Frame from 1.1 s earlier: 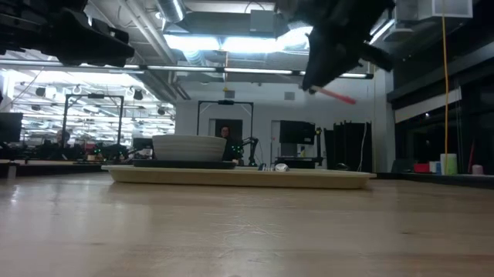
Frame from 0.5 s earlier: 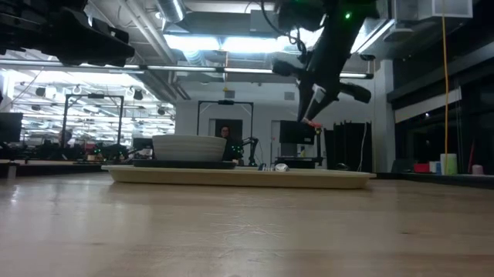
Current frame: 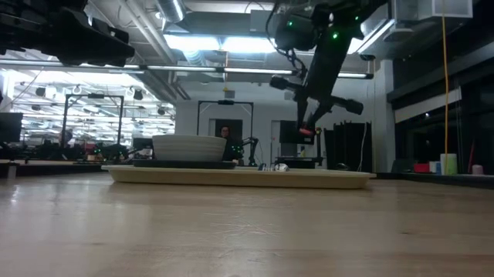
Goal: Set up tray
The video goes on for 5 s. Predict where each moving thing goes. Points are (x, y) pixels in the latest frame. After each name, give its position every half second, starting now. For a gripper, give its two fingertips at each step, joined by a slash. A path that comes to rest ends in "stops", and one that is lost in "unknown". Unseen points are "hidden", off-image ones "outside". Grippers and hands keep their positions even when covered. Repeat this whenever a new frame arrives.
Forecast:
red-handled knife: (304, 131) (304, 157) (301, 170) hidden hidden hidden hidden hidden hidden hidden hidden
robot's left gripper: (132, 52)/(132, 52) (132, 52)/(132, 52) (132, 52)/(132, 52) (132, 52)/(132, 52) (132, 52)/(132, 52) (132, 52)/(132, 52) (131, 55)/(131, 54) (142, 39)/(142, 39) (155, 44)/(155, 44) (151, 49)/(151, 49) (140, 54)/(140, 54)
robot's right gripper: (298, 130)/(302, 131) (299, 157)/(303, 158) (297, 172)/(301, 172) (294, 172)/(298, 173) (295, 173)/(299, 173) (292, 172)/(302, 174) (295, 160)/(305, 162) (312, 99)/(312, 99) (306, 76)/(306, 76) (275, 107)/(275, 107) (296, 86)/(296, 86)

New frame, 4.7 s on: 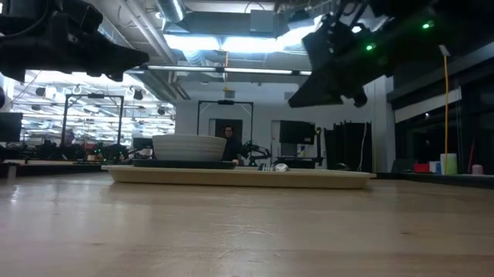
robot's left gripper: (149, 56)/(149, 56) (138, 60)/(138, 60) (137, 56)/(137, 56) (138, 67)/(138, 67) stops
robot's right gripper: (286, 102)/(286, 103) (297, 76)/(298, 76) (298, 74)/(298, 74) (325, 60)/(325, 60) (358, 68)/(358, 69) (360, 67)/(360, 68) (360, 67)/(360, 68) (386, 62)/(385, 63) (407, 66)/(406, 67) (422, 45)/(420, 46) (423, 47)/(420, 48)

